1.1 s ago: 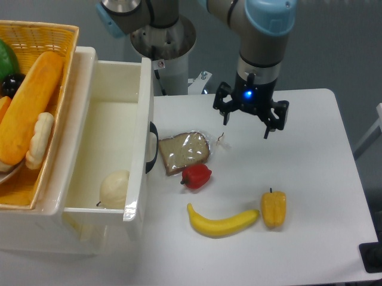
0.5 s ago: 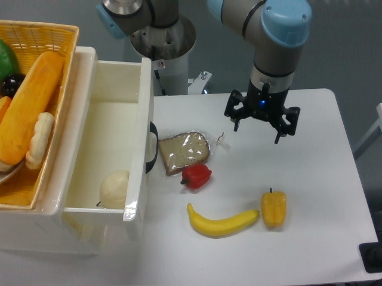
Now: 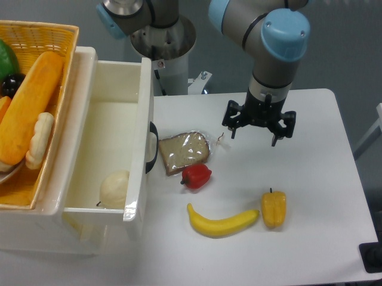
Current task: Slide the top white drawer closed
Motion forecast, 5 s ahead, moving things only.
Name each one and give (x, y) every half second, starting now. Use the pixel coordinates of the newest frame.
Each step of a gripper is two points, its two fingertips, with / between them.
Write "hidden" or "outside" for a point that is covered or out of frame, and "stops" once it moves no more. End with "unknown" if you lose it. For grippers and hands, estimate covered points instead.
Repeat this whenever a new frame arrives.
white drawer with black handle: (111, 146) (111, 146) (111, 146) (111, 146) (111, 146) (111, 146) (110, 146) (105, 145) (95, 145) (82, 145) (76, 145)
pale pear: (115, 189) (115, 189) (115, 189) (115, 189) (115, 189) (115, 189) (114, 189) (108, 189) (96, 189) hidden hidden
gripper: (272, 143)/(235, 136) (250, 144)/(216, 139) (231, 154)/(199, 149) (215, 161)/(183, 155) (205, 165)/(173, 159) (200, 168)/(168, 161) (196, 169)/(164, 162) (192, 170)/(160, 162) (181, 170)/(148, 161) (168, 170)/(135, 160) (162, 169)/(129, 159)

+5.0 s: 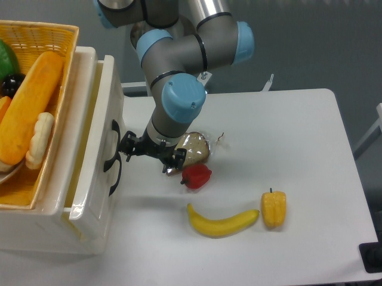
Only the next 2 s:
white drawer with black handle: (76, 145) (72, 145) (68, 145) stops
gripper: (162, 169)/(129, 159) (159, 168)/(125, 158) (155, 167)/(121, 158) (169, 170)/(135, 161) (217, 166)/(181, 156)

